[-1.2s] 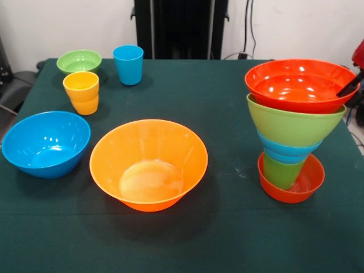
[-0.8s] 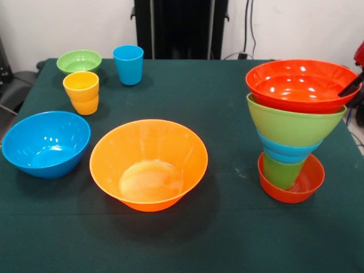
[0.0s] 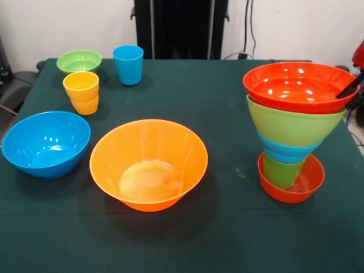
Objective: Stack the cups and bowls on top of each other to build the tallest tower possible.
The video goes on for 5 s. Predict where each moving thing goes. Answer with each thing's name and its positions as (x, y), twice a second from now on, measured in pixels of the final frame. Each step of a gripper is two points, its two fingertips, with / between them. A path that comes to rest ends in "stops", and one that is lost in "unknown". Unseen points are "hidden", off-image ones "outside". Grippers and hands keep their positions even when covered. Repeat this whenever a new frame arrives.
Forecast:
large red bowl: (301, 90) (305, 99) stops
gripper: (346, 109)/(346, 109) (354, 123)/(348, 118) (363, 131)/(339, 114) (360, 130)/(336, 114) outside/(341, 110) outside/(347, 105) outside/(347, 105) outside/(362, 88) outside outside outside

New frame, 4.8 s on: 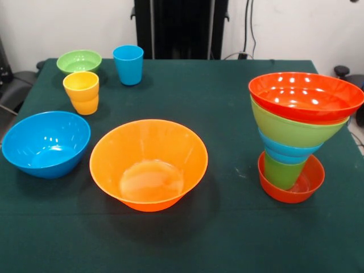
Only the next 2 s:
gripper: outside/(361, 2) outside outside outside outside

